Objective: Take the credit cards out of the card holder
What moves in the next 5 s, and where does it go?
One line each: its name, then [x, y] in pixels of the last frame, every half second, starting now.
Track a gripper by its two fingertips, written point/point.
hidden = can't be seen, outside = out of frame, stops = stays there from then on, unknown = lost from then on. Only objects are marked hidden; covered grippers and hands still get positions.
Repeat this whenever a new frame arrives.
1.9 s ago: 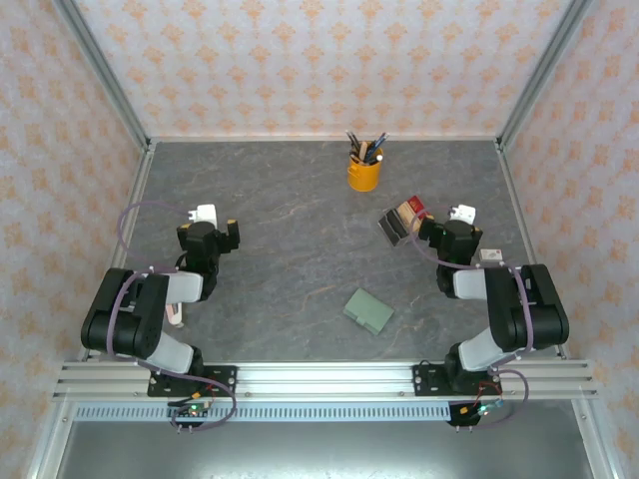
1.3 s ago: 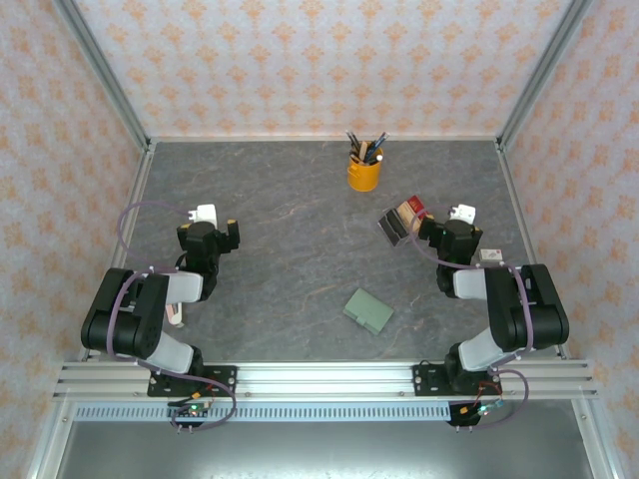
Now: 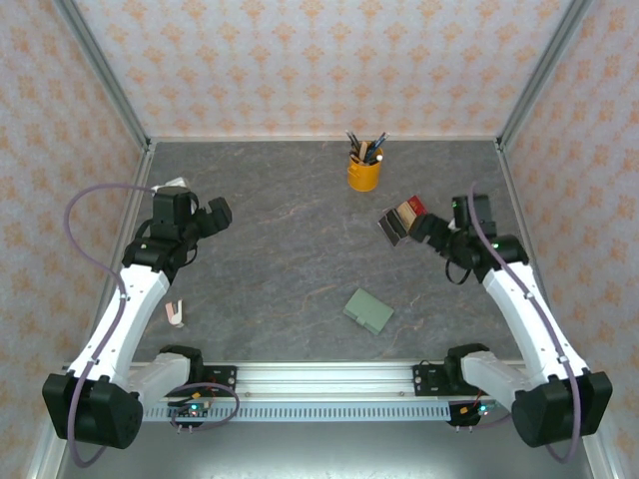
green card holder: [368, 311] [357, 306] [346, 301] [336, 296] [327, 290] [318, 283] [315, 281] [313, 278] [311, 275] [308, 272] [305, 270]
robot's left gripper: [184, 221]/[220, 207] [188, 228]/[223, 213] [193, 231]/[228, 217] [201, 235]/[234, 220] [245, 268]/[272, 249] [283, 287]/[306, 268] [295, 292]/[313, 277] [303, 285]/[313, 274] [302, 278]/[305, 276] [273, 249]/[278, 248] [282, 257]/[287, 258]
robot's right gripper: [418, 229]/[449, 246] [374, 289]/[407, 300] [360, 306]/[386, 316] [319, 281]/[342, 288] [325, 268]/[351, 273] [339, 267]/[355, 269] [340, 275]/[356, 276] [332, 280]/[348, 282] [338, 263]/[357, 265] [352, 256]/[378, 255] [365, 251]/[392, 256]

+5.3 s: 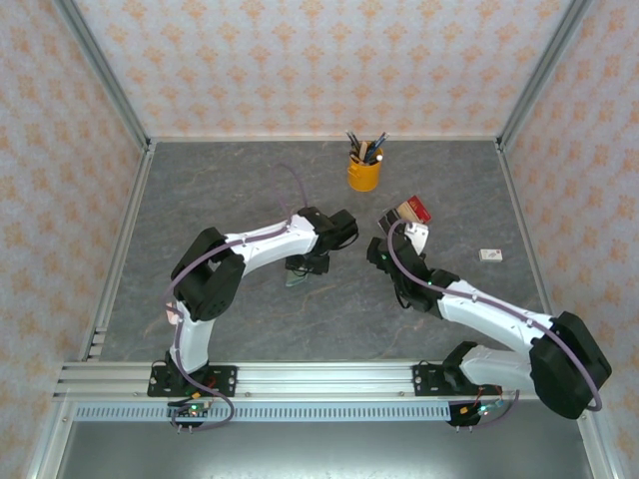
green card holder: [304, 268] [305, 268] [308, 269] [312, 270] [326, 276] [327, 276] [329, 275] [329, 274] [329, 271] stops
robot's left gripper: [294, 265]/[308, 267] [283, 253]/[309, 247] [285, 267]/[299, 263] [299, 273]/[308, 270] [310, 279]/[319, 275] [311, 280]/[320, 276] [315, 278]/[320, 276] [319, 272]/[320, 271] [319, 270]/[319, 270] stops
robot's right gripper: [379, 242]/[405, 251] [360, 249]/[384, 254] [340, 256]/[359, 258] [338, 257]/[355, 258] [330, 265]/[344, 265] [330, 265]/[340, 266] [330, 264]/[339, 265] [332, 263]/[348, 264] [328, 268]/[342, 268] [330, 266]/[340, 265] [335, 261]/[343, 261]

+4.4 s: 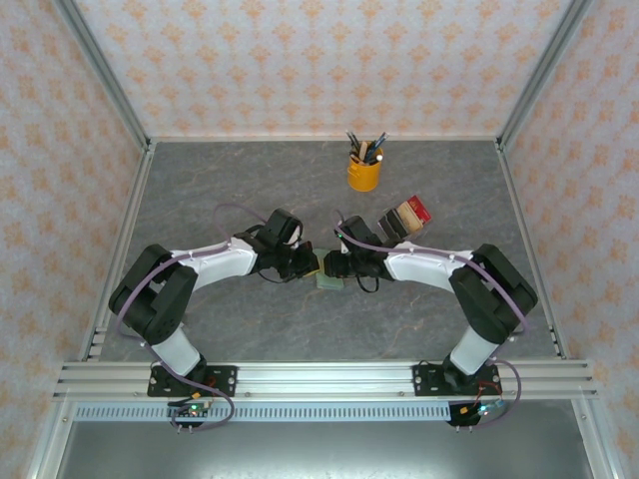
robot's left gripper: [318, 269]/[318, 269] [316, 267]/[316, 267] [315, 268]/[315, 268] [312, 269]/[312, 269] [311, 270]/[311, 270] [314, 270]/[314, 270] [314, 267]/[315, 267] [316, 267]/[316, 266] [317, 264]/[317, 264] [316, 269]/[316, 269] [295, 270]/[320, 260]
robot's right gripper: [329, 267]/[339, 266] [335, 261]/[343, 261] [331, 264]/[335, 264] [342, 259]/[342, 259] [346, 265]/[353, 265] [322, 272]/[334, 271] [326, 267]/[332, 266] [330, 264]/[335, 264] [335, 259]/[336, 259] [360, 258]/[361, 258] [343, 255]/[362, 254]

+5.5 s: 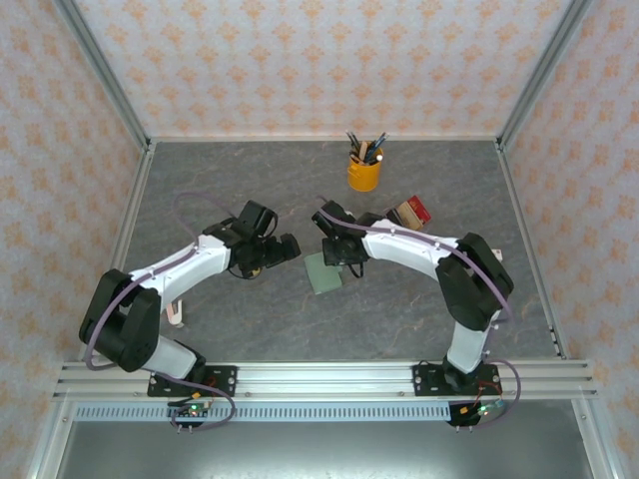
green card holder: [323, 272] [323, 272] [337, 267] [326, 273] stops
robot's left gripper: [262, 267]/[293, 254] [255, 272]/[287, 258] [252, 281]/[283, 267] [249, 285]/[280, 271] [274, 282]/[295, 272] [295, 281]/[306, 275] [300, 276]/[311, 271] [298, 275]/[309, 270] [306, 277]/[319, 273] stops
robot's right gripper: [333, 256]/[346, 255] [346, 262]/[348, 262] [339, 244]/[340, 243] [326, 250]/[327, 250] [360, 260]/[361, 260] [365, 266]/[366, 266] [367, 271]/[368, 271] [365, 271]/[366, 271] [359, 272]/[360, 272] [355, 253]/[365, 253] [345, 265]/[352, 264]

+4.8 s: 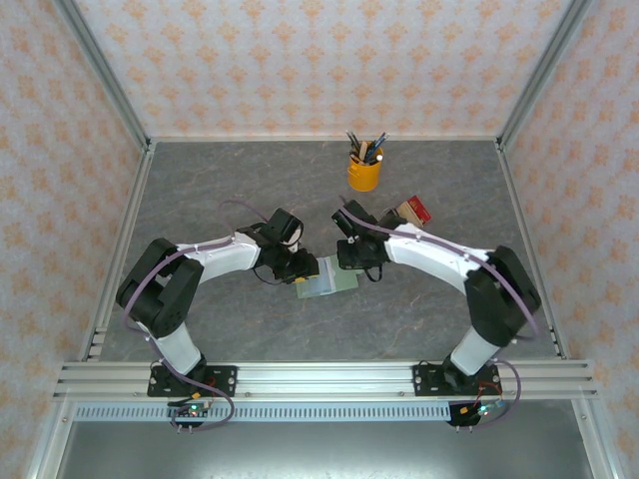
robot's left gripper: [307, 278]/[317, 275] [305, 277]/[315, 274] [300, 278]/[311, 275] [301, 280]/[310, 277] [308, 278]/[314, 275] [319, 272]/[324, 270] [325, 268]/[329, 266] [327, 267]/[331, 265] [328, 269]/[331, 267] [321, 271]/[325, 269] [317, 274]/[320, 272]
robot's right gripper: [346, 261]/[354, 260] [347, 269]/[354, 268] [348, 268]/[354, 268] [348, 269]/[354, 268] [348, 269]/[354, 268] [349, 269]/[354, 268] [346, 275]/[352, 275] [346, 272]/[356, 275] [342, 264]/[353, 269] [343, 265]/[352, 269] [344, 259]/[352, 262]

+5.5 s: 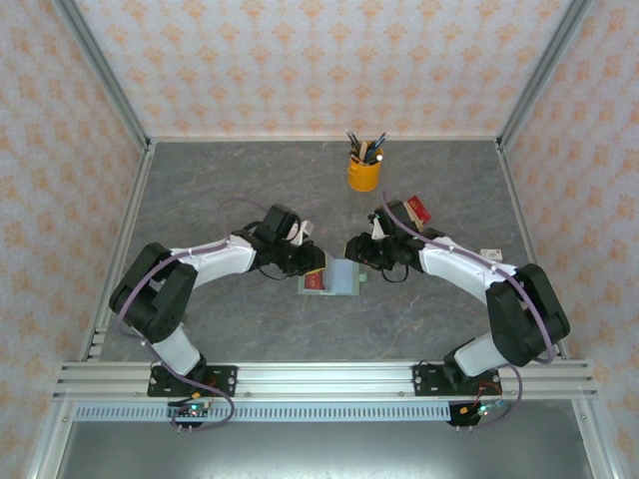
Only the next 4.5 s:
black credit card: hidden [337, 275] [337, 275] [337, 275] [337, 275] [337, 275] [338, 275] [339, 275] [338, 273] [324, 267]
robot's right gripper: [347, 254]/[358, 258] [355, 254]/[367, 258] [354, 261]/[360, 262] [350, 273]/[354, 273] stops

